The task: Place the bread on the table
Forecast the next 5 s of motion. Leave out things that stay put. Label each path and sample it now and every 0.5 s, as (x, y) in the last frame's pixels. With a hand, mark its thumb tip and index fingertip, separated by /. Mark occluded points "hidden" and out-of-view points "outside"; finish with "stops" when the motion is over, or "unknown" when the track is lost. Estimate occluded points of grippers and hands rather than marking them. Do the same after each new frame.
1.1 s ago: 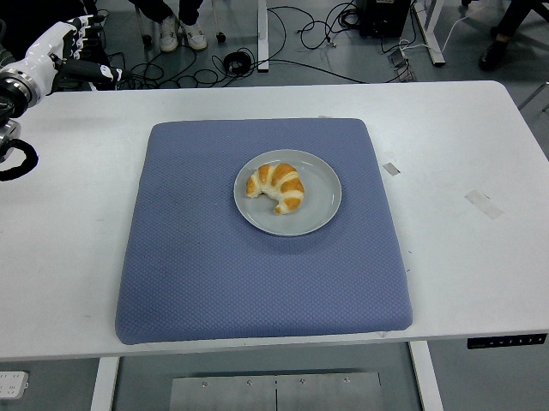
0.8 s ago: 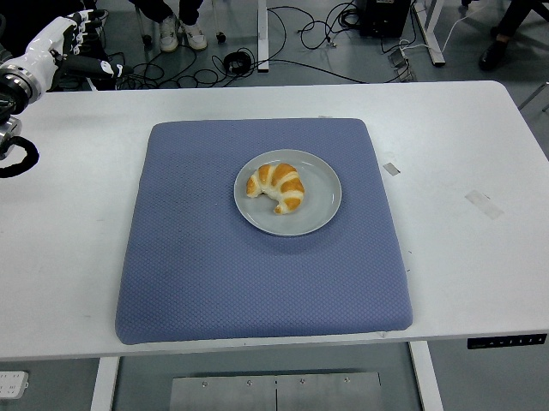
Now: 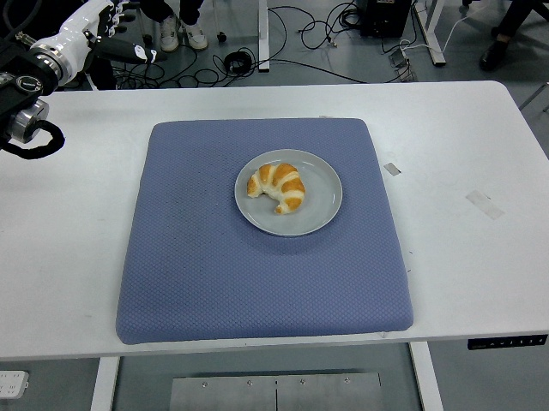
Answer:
white and black robot hand: (166, 57)/(137, 4) (181, 73)/(170, 3) (214, 95)/(213, 25) (247, 124)/(257, 55) (258, 159)/(279, 95) (263, 178)/(292, 118) (264, 194)/(294, 136) (271, 198)/(299, 144) (269, 204)/(297, 155) (272, 206)/(296, 166) (272, 191)/(292, 159)

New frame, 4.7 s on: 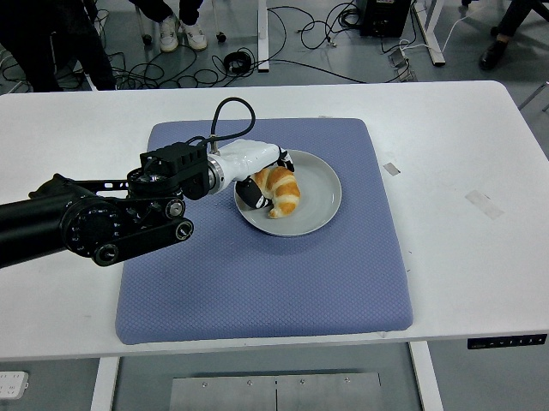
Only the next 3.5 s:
golden striped croissant: (274, 189) (274, 170) (229, 143) (193, 145) (185, 149) stops
white and black robot hand: (271, 204)/(293, 170) (272, 182)/(292, 152) (227, 155)/(243, 126) (192, 156)/(205, 126) (186, 162)/(198, 128) (186, 142)/(190, 89) (165, 91)/(153, 35) (114, 55)/(94, 9)

